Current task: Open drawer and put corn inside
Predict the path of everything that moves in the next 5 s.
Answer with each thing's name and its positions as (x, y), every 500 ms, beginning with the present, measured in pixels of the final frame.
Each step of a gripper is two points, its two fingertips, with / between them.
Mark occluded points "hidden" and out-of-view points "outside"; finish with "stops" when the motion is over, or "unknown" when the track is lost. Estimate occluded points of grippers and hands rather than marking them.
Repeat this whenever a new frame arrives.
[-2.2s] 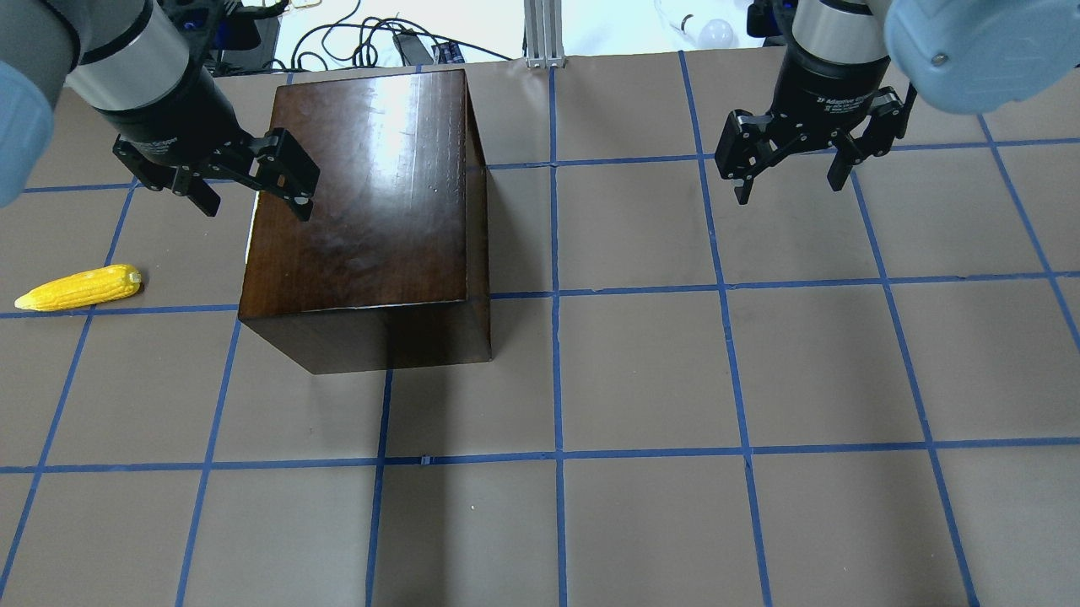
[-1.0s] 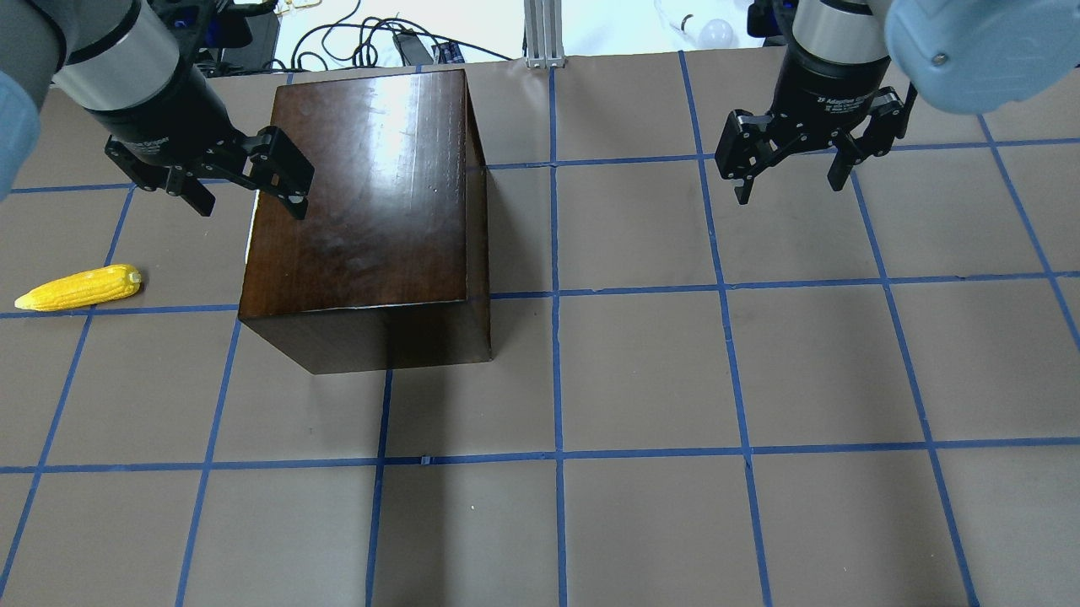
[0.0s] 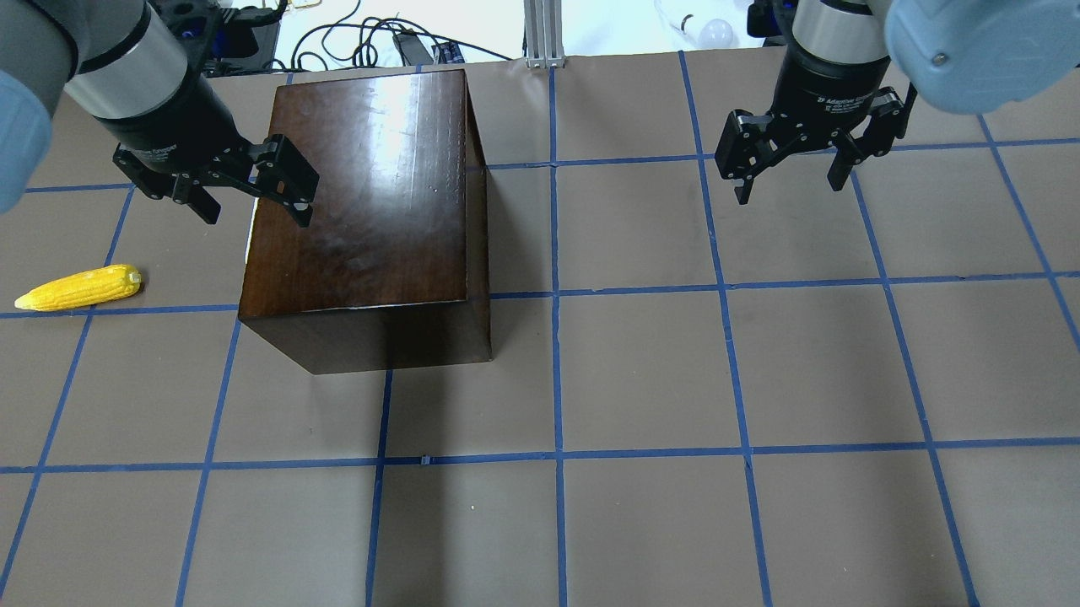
robot's left gripper: (221, 217)/(305, 219) (220, 216)/(304, 217) (223, 218)/(306, 220) (218, 222)/(300, 223) (184, 220)/(263, 220) (155, 232)/(218, 223) (169, 235)/(219, 217) (194, 227)/(237, 204) (217, 230)/(260, 207) (225, 229)/(267, 210) (231, 236)/(272, 216)

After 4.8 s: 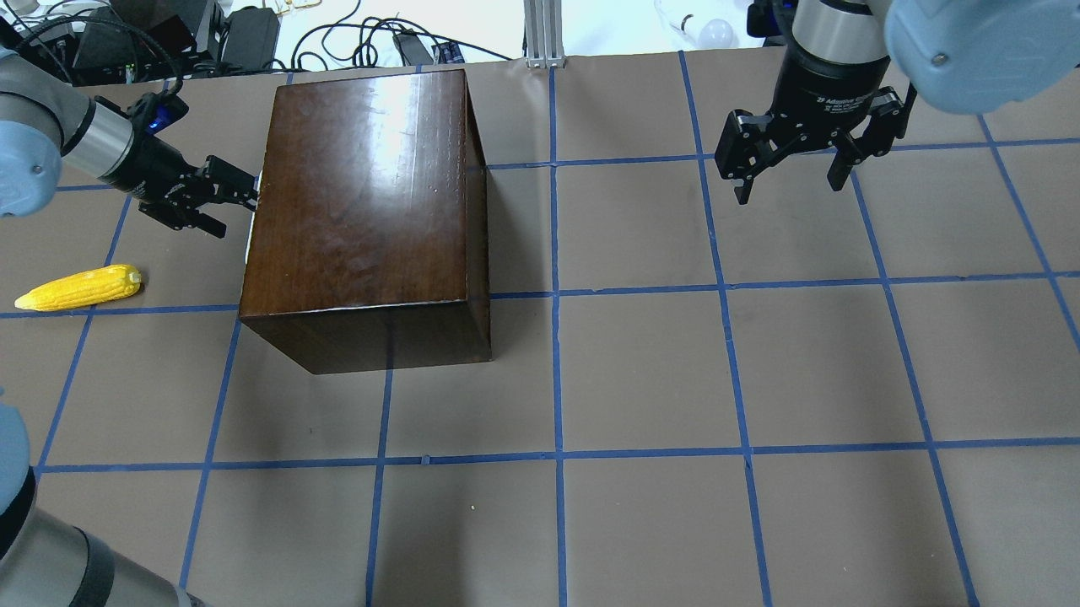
wooden drawer with white handle: (299, 223) (299, 223) (296, 223) (288, 223) (273, 224) (252, 226) (233, 228) stops
robot's left gripper: (228, 232)/(270, 213) (234, 239)/(274, 220) (232, 240)/(273, 222) (214, 242)/(258, 227) (198, 241)/(244, 228) (177, 245)/(223, 230) (155, 248)/(201, 232) (134, 241)/(181, 226) (75, 237)/(130, 232) (48, 245)/(101, 248) (37, 245)/(85, 263)

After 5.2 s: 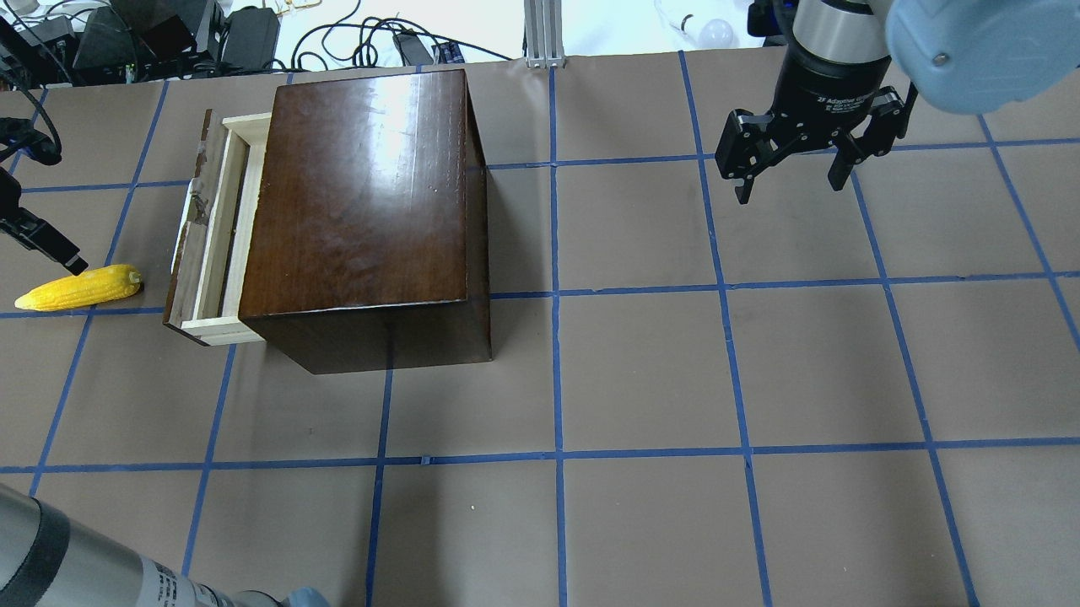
yellow corn cob: (81, 288) (81, 288) (81, 288) (81, 288) (81, 288) (81, 291) (81, 279) (66, 250) (46, 213) (70, 165) (130, 146)
robot's left gripper: (37, 248)/(79, 271) (43, 258)/(60, 296) (67, 256)/(62, 304) (70, 267)/(59, 316) (80, 275)/(72, 323) (89, 283)/(85, 320) (92, 279)/(92, 300) (67, 254)/(70, 275) (46, 218)/(51, 233) (72, 167)/(84, 180) (136, 149)/(155, 155)

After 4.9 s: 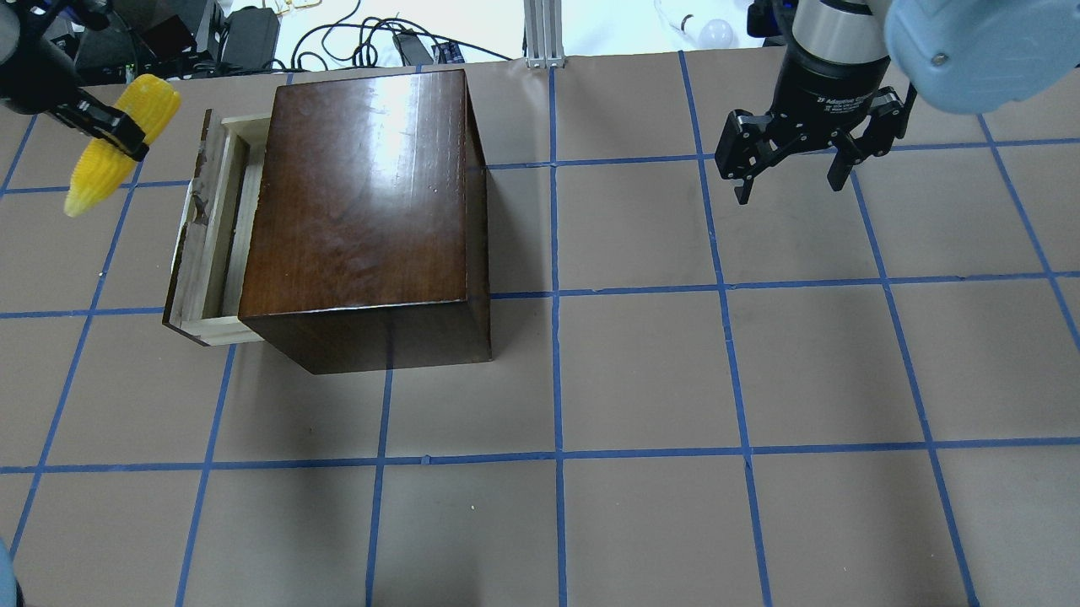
yellow corn cob: (121, 143) (171, 163) (194, 190) (207, 207) (229, 228) (233, 231) stops
robot's left gripper: (126, 149)/(144, 156) (175, 172)/(196, 173) (196, 199)/(217, 196) (203, 214)/(231, 210) (177, 210)/(243, 200) (162, 197)/(230, 187) (184, 173)/(259, 169) (237, 177)/(316, 177) (243, 183)/(325, 184) (236, 178)/(320, 180) (230, 176)/(315, 178)

